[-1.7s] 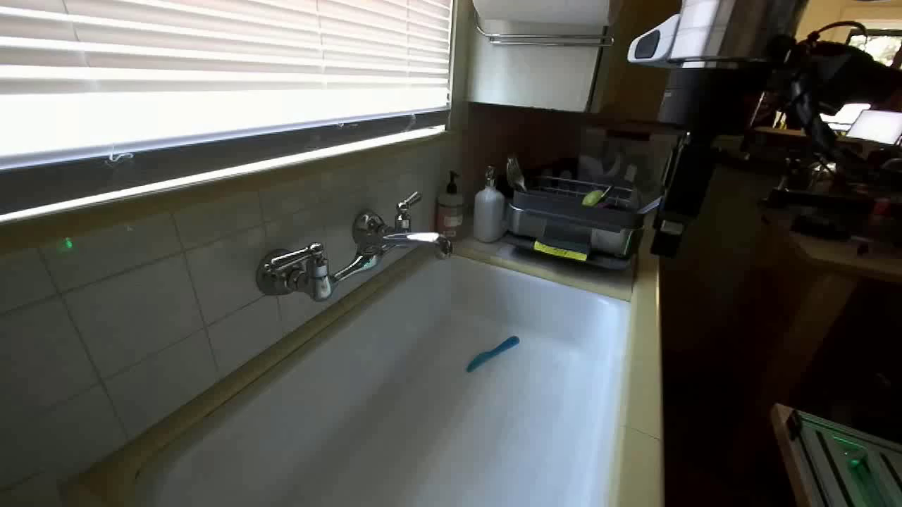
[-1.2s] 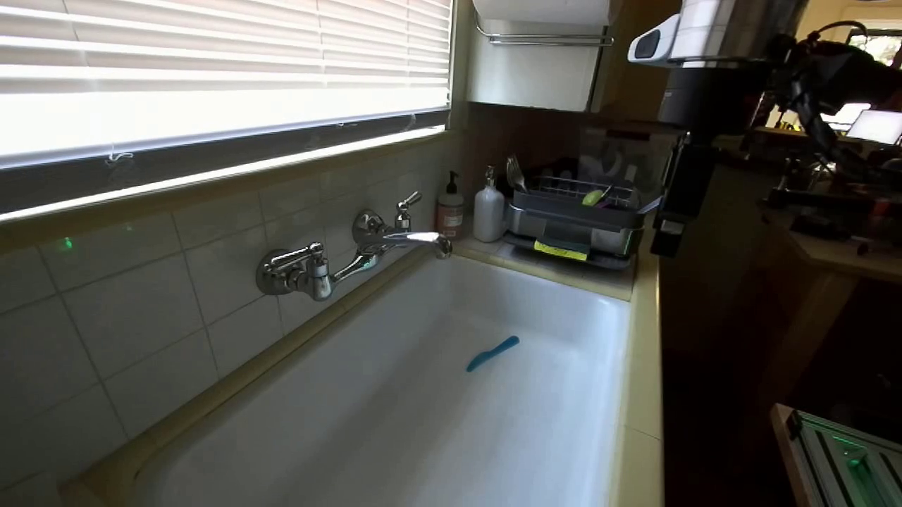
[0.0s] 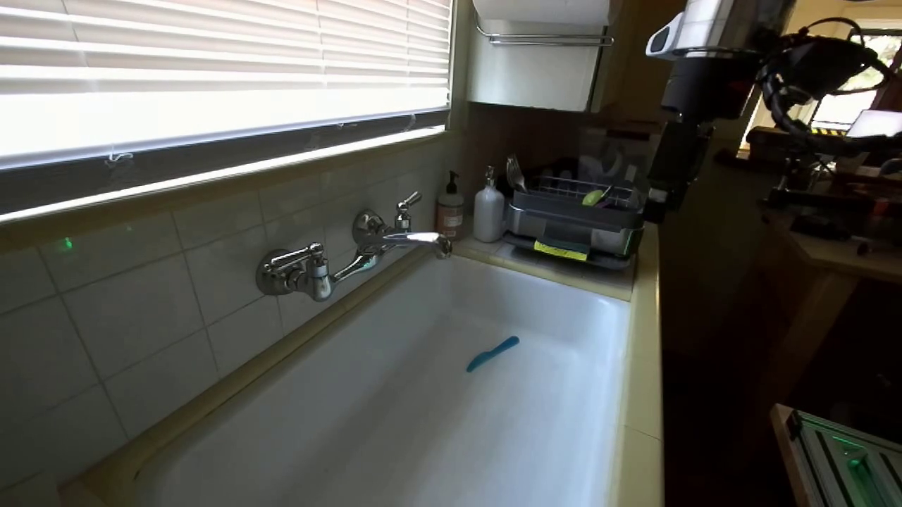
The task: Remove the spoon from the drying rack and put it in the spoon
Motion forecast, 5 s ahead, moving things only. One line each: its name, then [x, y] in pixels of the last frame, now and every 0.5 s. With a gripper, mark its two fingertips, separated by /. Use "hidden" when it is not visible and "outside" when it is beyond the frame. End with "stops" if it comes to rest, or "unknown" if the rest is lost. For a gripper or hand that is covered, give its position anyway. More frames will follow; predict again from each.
gripper: [668, 211]/[652, 224] [660, 184]/[633, 188] [647, 182]/[615, 188] [646, 180]/[614, 185] [631, 170]/[593, 169] [624, 175]/[585, 174] [627, 180]/[589, 180] [630, 189]/[597, 190] [618, 195]/[607, 196] [609, 186]/[606, 186] [608, 181]/[606, 181]

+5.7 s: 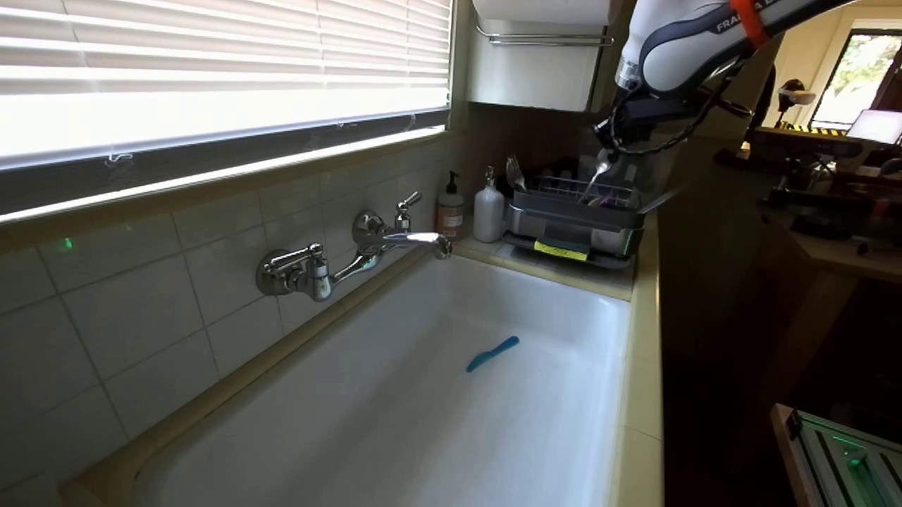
metal spoon: [591, 183] [591, 191] [592, 198] [592, 204] [592, 205] [592, 205] [592, 206] [590, 207] [588, 200] [586, 189] [585, 169]
gripper: [614, 160]/[612, 160] [611, 170]/[609, 171] [610, 180]/[606, 181] [622, 180]/[598, 185] [635, 176]/[597, 182] [636, 184]/[598, 187] [627, 191]/[596, 192] [611, 197]/[601, 197] [605, 187]/[600, 187] [606, 172]/[601, 172] [611, 145]/[606, 144]

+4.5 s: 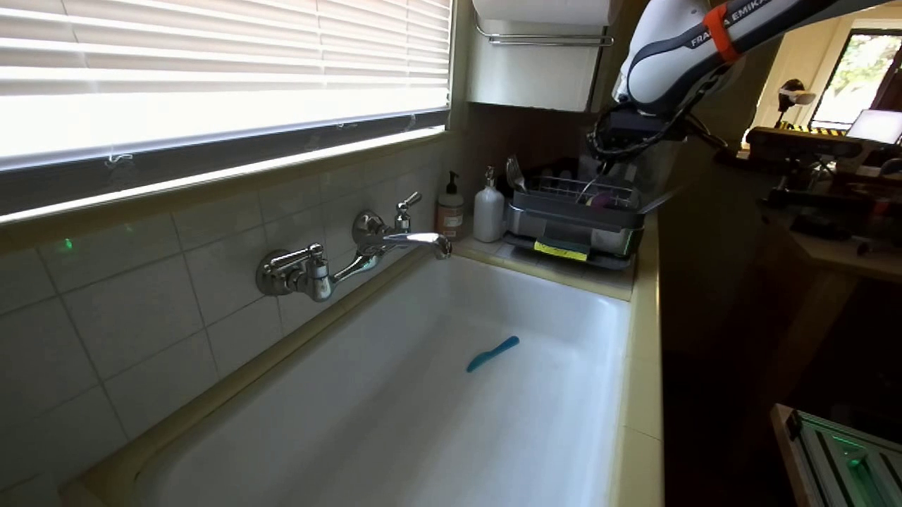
metal spoon: [586, 190] [585, 170] [577, 153] [561, 154] [541, 184] [531, 225] [521, 259] [513, 279] [506, 295] [495, 315] [484, 334]
gripper: [606, 174]/[601, 173] [610, 147]/[605, 146] [607, 123]/[602, 122] [585, 123]/[581, 123] [561, 158]/[556, 158] [547, 200]/[542, 201] [534, 232]/[529, 233] [521, 256]/[517, 257] [518, 259]/[515, 260] [513, 272]/[509, 274] [491, 304]/[487, 306]

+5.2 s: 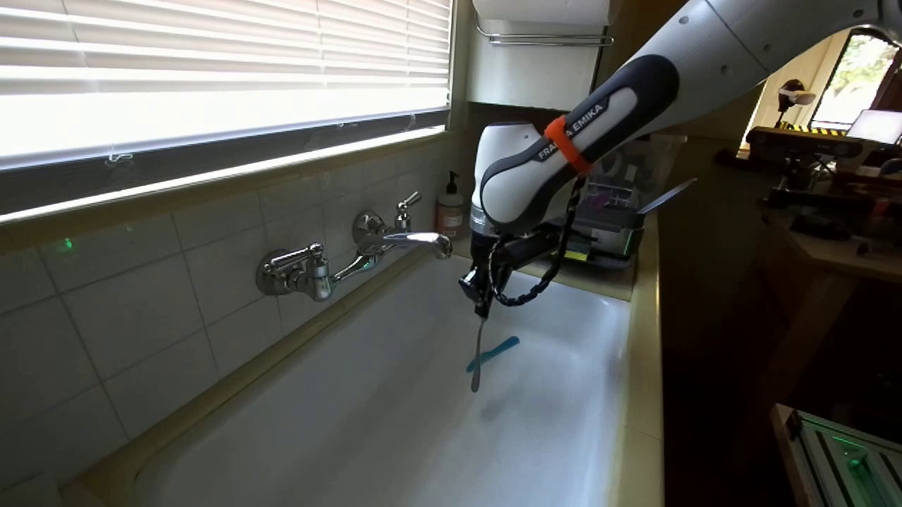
metal spoon: [479, 342] [471, 350] [467, 355] [467, 356] [478, 366] [484, 370] stops
gripper: [485, 311]/[481, 313] [476, 325]/[472, 327] [468, 325]/[464, 327] [468, 325]/[464, 327] [471, 339]/[468, 341] [475, 350]/[471, 352] [477, 343]/[462, 352] [466, 332]/[439, 347] [464, 323]/[436, 338] [473, 315]/[445, 331] [491, 306]/[464, 326]

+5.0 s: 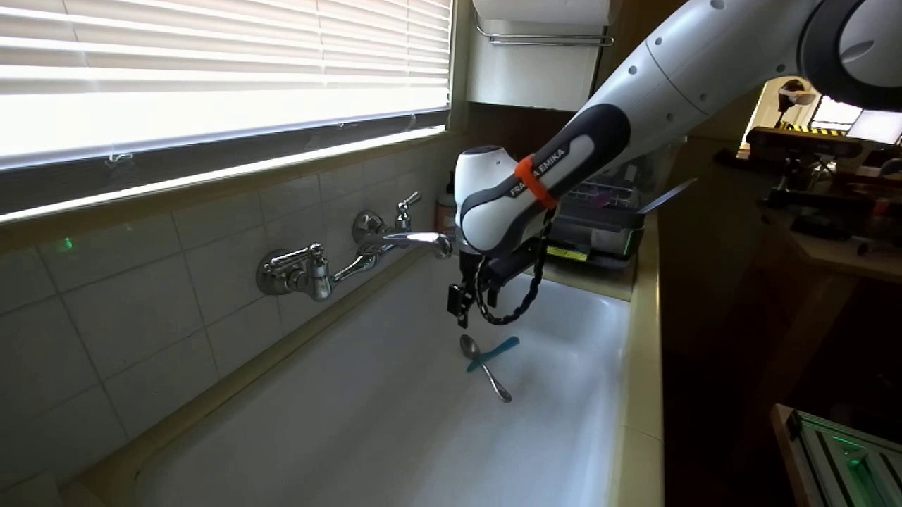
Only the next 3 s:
gripper: [491, 306]/[464, 326] [513, 295]/[488, 316] [527, 284]/[502, 304] [537, 270]/[511, 290] [533, 256]/[507, 274] [540, 253]/[514, 271] [543, 252]/[516, 270]

